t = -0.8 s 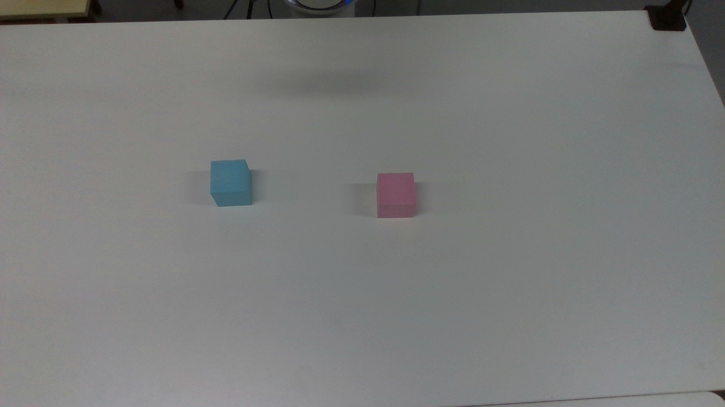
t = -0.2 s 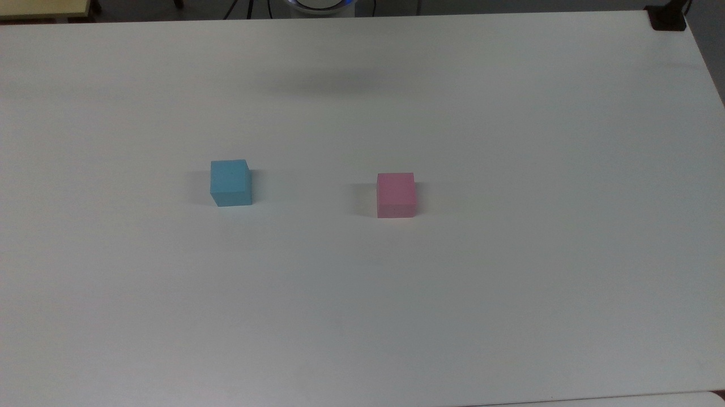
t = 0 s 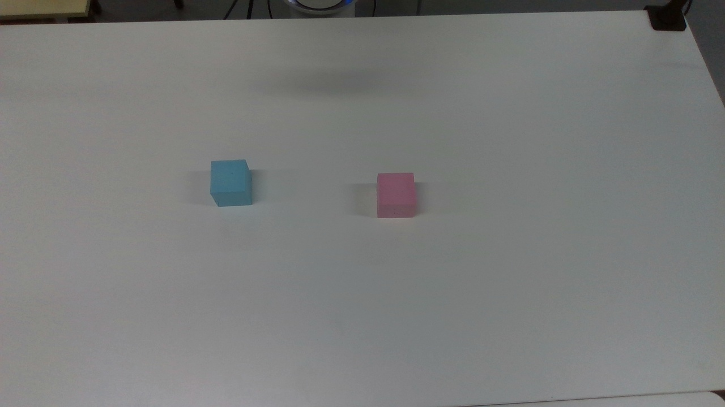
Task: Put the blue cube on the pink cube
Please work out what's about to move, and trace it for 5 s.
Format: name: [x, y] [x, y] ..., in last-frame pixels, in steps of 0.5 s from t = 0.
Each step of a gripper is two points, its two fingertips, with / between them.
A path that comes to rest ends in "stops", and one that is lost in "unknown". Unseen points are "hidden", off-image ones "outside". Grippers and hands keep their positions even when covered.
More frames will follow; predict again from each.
blue cube: [231, 183] [231, 183] [231, 183] [231, 183] [231, 183] [231, 183] [232, 183] [240, 184] [284, 163] [342, 150] [381, 159]
black two-finger robot gripper: outside outside outside [146, 17]/[216, 17] [153, 97]/[216, 100] [174, 147]/[233, 152] [199, 172]/[254, 180] [218, 185]/[260, 192] [263, 164]/[302, 169] [322, 151]/[361, 155] [361, 160]/[400, 165]

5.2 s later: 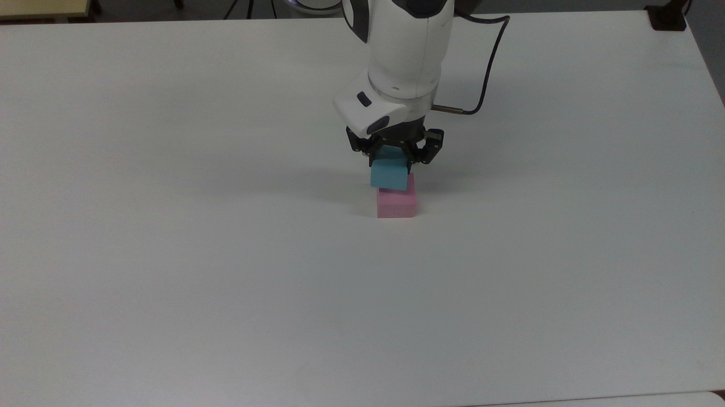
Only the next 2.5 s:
black two-finger robot gripper: [370, 166]/[409, 172] [369, 173]/[413, 181] [364, 171]/[421, 182] [350, 136]/[414, 151] [274, 30]/[340, 53] [216, 4]/[285, 23]

